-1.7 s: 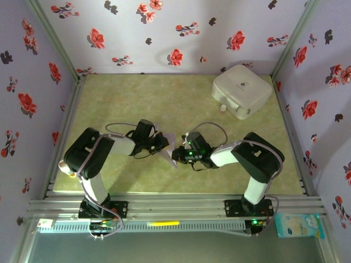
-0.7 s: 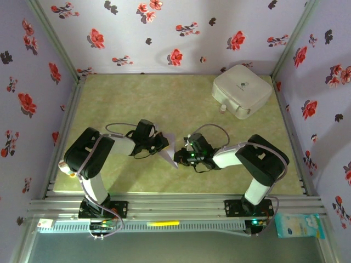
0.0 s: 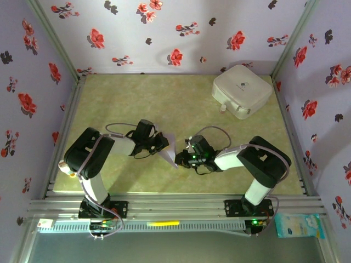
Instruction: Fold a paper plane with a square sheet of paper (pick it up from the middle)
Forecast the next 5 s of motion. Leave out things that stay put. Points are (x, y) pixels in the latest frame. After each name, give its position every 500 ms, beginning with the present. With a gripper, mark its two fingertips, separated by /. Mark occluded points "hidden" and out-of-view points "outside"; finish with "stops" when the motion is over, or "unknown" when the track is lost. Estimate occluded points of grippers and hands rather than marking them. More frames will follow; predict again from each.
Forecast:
robot's right gripper: (175, 161)/(175, 162) (175, 163)/(175, 163) (177, 166)/(177, 167) (177, 167)/(177, 168) (178, 168)/(178, 168) (182, 166)/(183, 167) (172, 158)/(172, 158) (171, 161)/(171, 161) (173, 164)/(173, 164) stops

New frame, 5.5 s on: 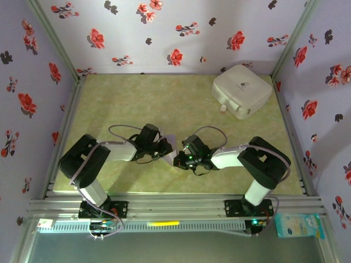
robot's left gripper: (172, 150)/(173, 150) (172, 151)/(172, 151) (172, 151)/(172, 151) (172, 151)/(172, 151) (172, 151)/(172, 151) (172, 151)/(172, 151) (169, 151)/(169, 151) (168, 152)/(168, 152) (168, 152)/(168, 152) (166, 150)/(167, 149) (163, 147)/(163, 147)
robot's right gripper: (174, 164)/(174, 164) (174, 164)/(174, 164) (182, 153)/(182, 153) (176, 159)/(176, 159) (173, 163)/(173, 163) (176, 171)/(176, 171) (185, 161)/(185, 161) (174, 157)/(174, 157) (171, 159)/(171, 159) stops

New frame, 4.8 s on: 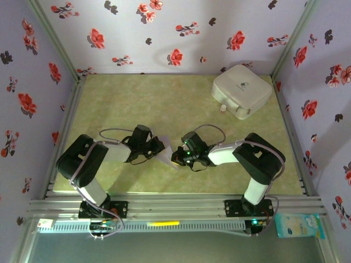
robot's left gripper: (164, 147)/(164, 147) (161, 145)/(162, 145) (153, 140)/(153, 139) (150, 133)/(151, 132) (161, 143)/(161, 143) (160, 144)/(160, 144) (160, 145)/(160, 145) (160, 145)/(160, 145) (160, 145)/(160, 145) (159, 143)/(161, 142) (169, 150)/(169, 150)
robot's right gripper: (172, 160)/(172, 160) (173, 161)/(173, 161) (174, 161)/(174, 161) (174, 161)/(174, 161) (174, 161)/(174, 161) (165, 151)/(165, 151) (165, 156)/(165, 156) (175, 165)/(175, 165) (170, 159)/(170, 159) stops

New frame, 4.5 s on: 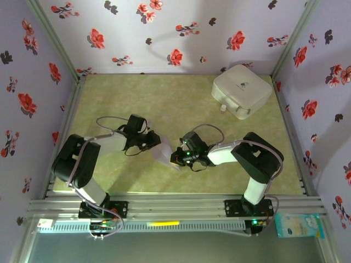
robot's left gripper: (159, 143)/(161, 142) (169, 150)/(169, 150) (164, 150)/(164, 150) (154, 140)/(154, 140) (147, 132)/(147, 132) (162, 141)/(162, 141) (162, 145)/(162, 144) stops
robot's right gripper: (171, 161)/(171, 161) (171, 161)/(171, 161) (171, 161)/(171, 161) (171, 161)/(171, 161) (172, 161)/(172, 161) (174, 162)/(174, 162) (166, 152)/(166, 152) (167, 157)/(168, 158) (180, 171)/(181, 171) (182, 167)/(186, 169) (180, 166)/(185, 169)

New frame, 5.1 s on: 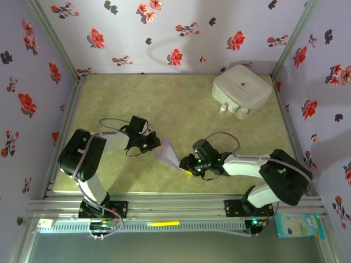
robot's right gripper: (180, 167)/(185, 170) (180, 168)/(185, 171) (179, 167)/(183, 170) (179, 167)/(182, 169) (179, 168)/(183, 170) (178, 170)/(181, 171) (179, 170)/(182, 171) (178, 164)/(182, 165) (177, 166)/(182, 166) (176, 166)/(179, 167) (177, 167)/(178, 167)

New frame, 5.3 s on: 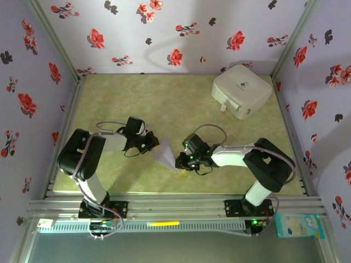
folded lavender paper: (164, 153) (163, 154) (162, 154) (164, 153) (172, 146) (183, 135) (194, 129) (191, 133) (180, 145) (184, 145) (183, 147)
robot's left gripper: (159, 144)/(159, 144) (159, 144)/(159, 144) (159, 144)/(159, 144) (157, 141)/(159, 139) (153, 131)/(156, 129) (148, 131)/(152, 129) (143, 134)/(147, 132) (127, 136)/(132, 133) (120, 140)/(126, 136) (136, 140)/(140, 136) (145, 140)/(148, 137)
robot's right gripper: (176, 166)/(178, 167) (174, 166)/(176, 167) (171, 166)/(172, 166) (172, 166)/(173, 166) (179, 160)/(180, 160) (191, 149)/(191, 149) (206, 143)/(206, 143) (197, 150)/(198, 149) (174, 159)/(180, 155) (190, 153)/(191, 153) (185, 157)/(185, 158)

